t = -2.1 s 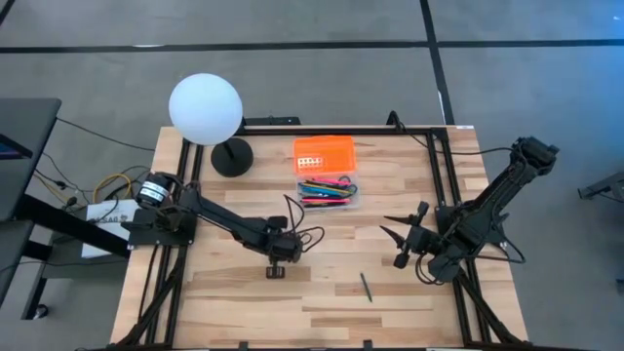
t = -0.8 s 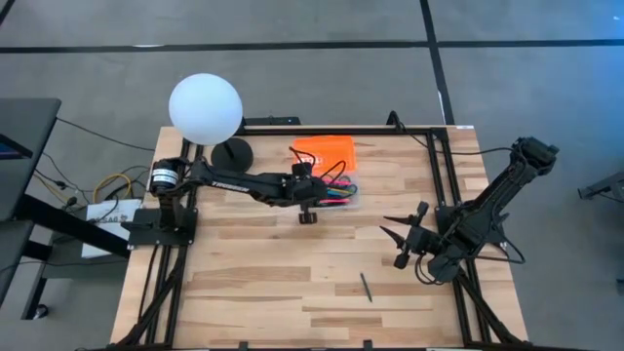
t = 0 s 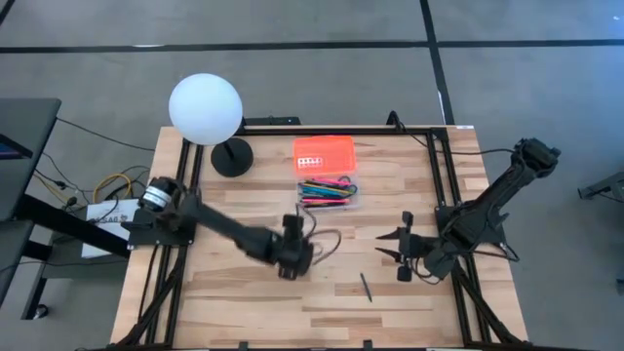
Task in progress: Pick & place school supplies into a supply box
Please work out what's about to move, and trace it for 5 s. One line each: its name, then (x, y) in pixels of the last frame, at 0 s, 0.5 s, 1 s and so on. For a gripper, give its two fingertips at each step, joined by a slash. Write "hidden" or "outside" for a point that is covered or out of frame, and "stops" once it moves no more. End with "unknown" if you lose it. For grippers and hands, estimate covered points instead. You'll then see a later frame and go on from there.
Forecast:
robot's left gripper: (306, 237)/(305, 246) (291, 248)/(292, 258) (284, 253)/(286, 263) stops
robot's right gripper: (375, 247)/(376, 239) (366, 284)/(365, 275) (368, 284)/(367, 275) (369, 286)/(369, 278) (366, 283)/(368, 276) (366, 287)/(368, 280) (373, 278)/(374, 273) (372, 273)/(372, 272) (366, 270)/(366, 270) (341, 237)/(341, 237) (325, 196)/(325, 195)

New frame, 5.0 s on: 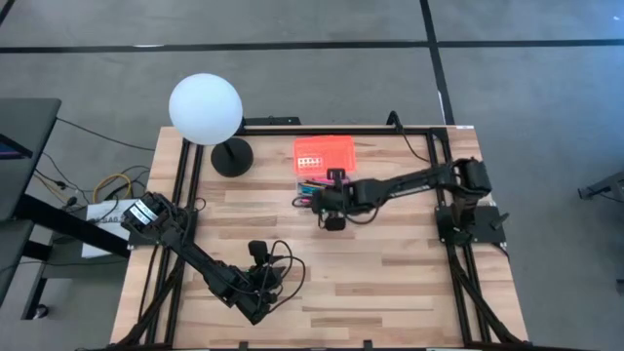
robot's left gripper: (283, 257)/(285, 266) (283, 256)/(285, 265) (287, 245)/(290, 254) (324, 241)/(324, 250) (330, 209)/(329, 221) (277, 199)/(277, 212) (242, 191)/(244, 203) (235, 190)/(236, 202) (230, 188)/(231, 200) (237, 195)/(238, 206) (240, 199)/(241, 210)
robot's right gripper: (325, 196)/(325, 195) (322, 191)/(323, 185) (315, 201)/(314, 190) (333, 206)/(332, 195) (369, 213)/(368, 201) (388, 213)/(387, 202) (399, 209)/(398, 199) (397, 209)/(396, 199) (398, 209)/(397, 199) (397, 212)/(395, 202) (394, 216)/(393, 207)

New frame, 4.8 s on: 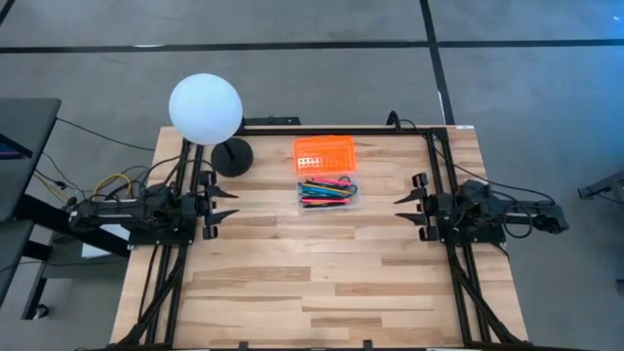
robot's left gripper: (238, 197)/(239, 209) (242, 201)/(242, 212) (244, 199)/(244, 210) (244, 199)/(244, 210) (244, 198)/(244, 209) (243, 199)/(244, 209) (236, 209)/(233, 220) (206, 207)/(203, 220) (242, 190)/(240, 204) (300, 194)/(301, 205) (300, 210)/(301, 220)
robot's right gripper: (395, 213)/(394, 204) (392, 215)/(390, 206) (390, 208)/(389, 198) (390, 208)/(389, 198) (390, 208)/(389, 198) (390, 208)/(389, 199) (398, 218)/(395, 208) (424, 201)/(422, 189) (376, 183)/(376, 171) (349, 151)/(353, 145) (349, 143)/(354, 139)

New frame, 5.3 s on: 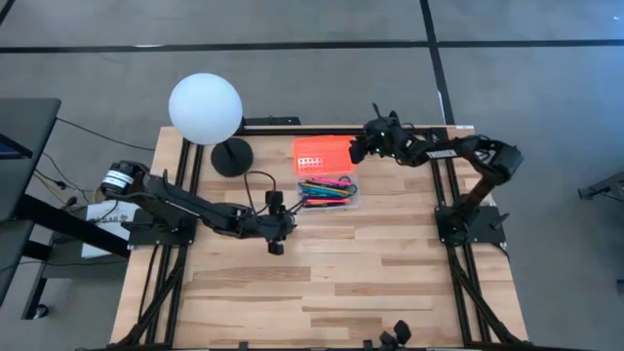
dark green pen: (320, 194) (320, 194) (320, 194) (319, 195) (315, 200) (321, 215) (318, 216) (318, 217) (319, 222) (321, 228) (321, 233)
clear supply box with orange lid: (326, 174) (326, 174) (326, 174) (323, 174) (316, 179) (320, 194) (318, 194) (318, 195) (314, 202) (311, 210) (306, 221)
robot's left gripper: (298, 213)/(298, 223) (300, 209)/(301, 218) (305, 204)/(305, 213) (303, 206)/(304, 215) (305, 221)/(305, 230) (313, 240)/(311, 250) (310, 212)/(311, 222) (298, 177)/(302, 185) (291, 189)/(294, 198) (294, 213)/(296, 222) (293, 232)/(295, 241)
robot's right gripper: (349, 141)/(354, 138) (347, 142)/(353, 138) (349, 145)/(354, 141) (343, 151)/(347, 147) (337, 154)/(341, 148) (334, 178)/(337, 171) (337, 206)/(340, 198) (329, 225)/(331, 217) (331, 238)/(332, 230) (334, 237)/(336, 229) (346, 240)/(347, 232)

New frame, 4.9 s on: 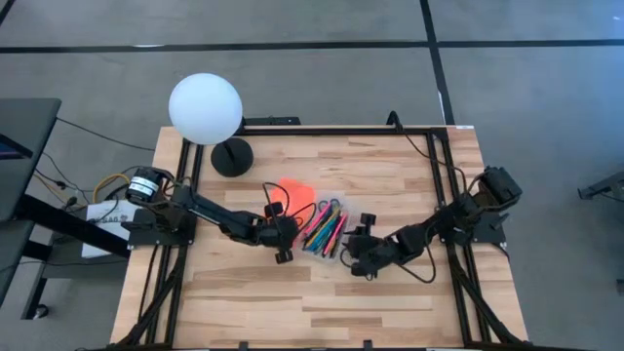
clear supply box with orange lid: (306, 220) (303, 226) (301, 231) stops
robot's left gripper: (294, 228)/(296, 237) (292, 240)/(294, 249) (292, 245)/(293, 254) (290, 229)/(292, 238) (260, 210)/(261, 219) (241, 224)/(242, 234) (243, 225)/(245, 234) (252, 226)/(254, 235) (254, 227)/(255, 236) (255, 227)/(256, 236) (265, 230)/(266, 239)
robot's right gripper: (342, 241)/(344, 233) (351, 235)/(353, 227) (352, 229)/(354, 221) (352, 229)/(354, 221) (355, 231)/(357, 224) (350, 239)/(352, 231) (343, 232)/(344, 224) stops

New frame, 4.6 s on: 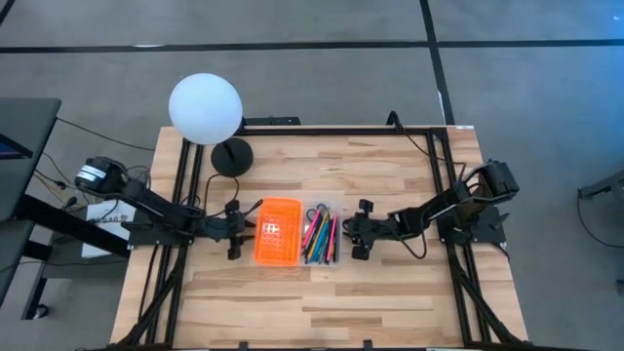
clear supply box with orange lid: (298, 232) (300, 232) (301, 232) (307, 231) (320, 233) stops
robot's left gripper: (257, 227)/(258, 236) (268, 230)/(268, 239) (273, 229)/(273, 238) (279, 227)/(279, 237) (304, 228)/(302, 238) (319, 223)/(318, 233) (317, 222)/(317, 232) stops

